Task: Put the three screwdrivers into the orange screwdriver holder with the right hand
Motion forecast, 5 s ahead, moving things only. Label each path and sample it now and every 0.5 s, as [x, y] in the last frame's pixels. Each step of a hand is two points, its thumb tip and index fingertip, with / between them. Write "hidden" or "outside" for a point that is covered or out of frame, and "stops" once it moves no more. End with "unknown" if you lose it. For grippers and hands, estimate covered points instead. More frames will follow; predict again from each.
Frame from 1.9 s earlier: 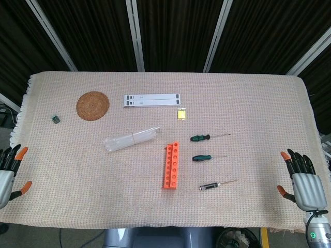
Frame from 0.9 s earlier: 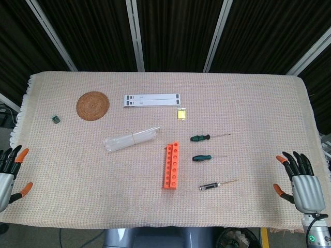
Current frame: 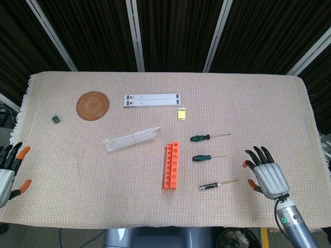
black and silver screwdriver: [215, 185] [215, 185] [214, 186] [214, 187] [214, 187] [214, 187] [213, 184] [210, 181] [200, 177] [187, 169] [184, 167]
left robot hand: [30, 180]/[29, 147] [31, 176]/[30, 143] [29, 172]/[28, 139] [30, 171]/[29, 138] [30, 171]/[29, 138] [30, 171]/[28, 138] [29, 171]/[28, 138] [31, 172]/[30, 140] [39, 178]/[41, 146] [42, 182]/[45, 150] [42, 181]/[44, 149]
right robot hand: [249, 180]/[244, 166] [228, 185]/[221, 173] [218, 187]/[212, 180] [209, 190]/[204, 183] [205, 191]/[200, 183] [205, 192]/[199, 184] [204, 192]/[198, 186] [201, 188]/[197, 182] [195, 179]/[193, 172] [188, 170]/[188, 162] [185, 169]/[184, 161]

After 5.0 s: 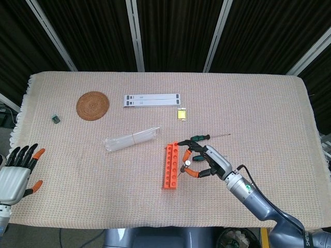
black and silver screwdriver: [184, 167] [182, 167] [181, 167] [179, 172] [177, 174] stops
left robot hand: [42, 181]/[44, 149] [42, 181]/[44, 149] [41, 181]/[42, 149] [39, 179]/[40, 147] [38, 178]/[39, 146] stops
right robot hand: [185, 169]/[184, 161] [182, 169]/[181, 161] [181, 169]/[180, 161] [179, 174]/[179, 166] [177, 177]/[176, 168] [175, 177]/[173, 169] [174, 177]/[173, 170] [174, 178]/[173, 170] [174, 185]/[170, 158] [187, 175]/[180, 146] [203, 163]/[196, 145]

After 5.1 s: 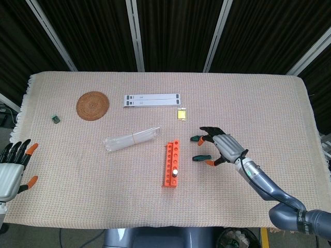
teal-handled screwdriver: [205, 158] [205, 158] [205, 158] [206, 159] [206, 161] [206, 162] [206, 164] [204, 163] [201, 159] [194, 153] [188, 150]
right robot hand: [206, 161]/[199, 145] [214, 159]/[206, 146] [209, 161]/[204, 150] [206, 164]/[201, 154] [206, 166]/[200, 157] [205, 166]/[199, 158] [205, 167]/[200, 160] [203, 166]/[199, 159] [199, 162]/[198, 153] [191, 157]/[192, 147] [186, 155]/[187, 145]

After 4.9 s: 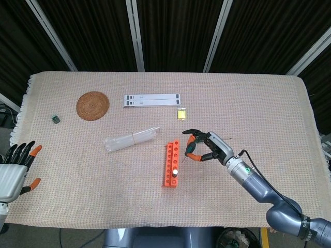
teal-handled screwdriver: [189, 150] [184, 152] [183, 150] [181, 157] [178, 160] [176, 161] [174, 159] stops
left robot hand: [40, 179]/[41, 146] [39, 179]/[40, 147] [38, 179]/[39, 147] [38, 180]/[40, 147] [38, 180]/[40, 147] [38, 180]/[39, 147] [38, 179]/[38, 147] [38, 179]/[39, 147] [37, 180]/[37, 148] stops
right robot hand: [187, 154]/[188, 145] [182, 156]/[183, 146] [180, 154]/[181, 145] [179, 161]/[179, 151] [177, 164]/[176, 154] [175, 165]/[174, 155] [181, 162]/[176, 139] [197, 153]/[193, 140] [206, 143]/[199, 131] [203, 141]/[196, 131] [201, 142]/[194, 133]

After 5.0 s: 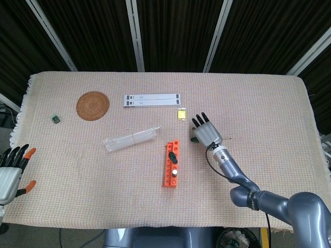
green and black screwdriver: [206, 139] [206, 141] [206, 142] [195, 144] [189, 141] [184, 135] [181, 133] [179, 133] [178, 135] [176, 143] [174, 150]
left robot hand: [35, 181]/[35, 149] [36, 181]/[36, 149] [35, 181]/[35, 149] [38, 182]/[39, 149] [42, 183]/[44, 150] stops
right robot hand: [201, 142]/[194, 133] [201, 145]/[195, 138] [201, 146]/[197, 139] [192, 147]/[190, 139] [186, 142]/[187, 133] [183, 137]/[184, 126] [179, 136]/[181, 125] [177, 135]/[179, 125] [177, 137]/[178, 127] [175, 146]/[175, 136] [170, 154]/[170, 144]

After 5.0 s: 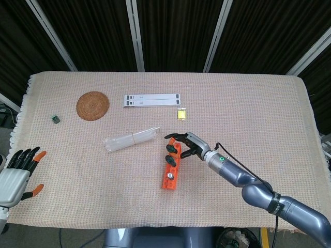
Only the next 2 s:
right robot hand: [170, 154]/[170, 144] [169, 153]/[170, 144] [171, 150]/[165, 139] [172, 148]/[166, 132] [188, 139]/[183, 119]

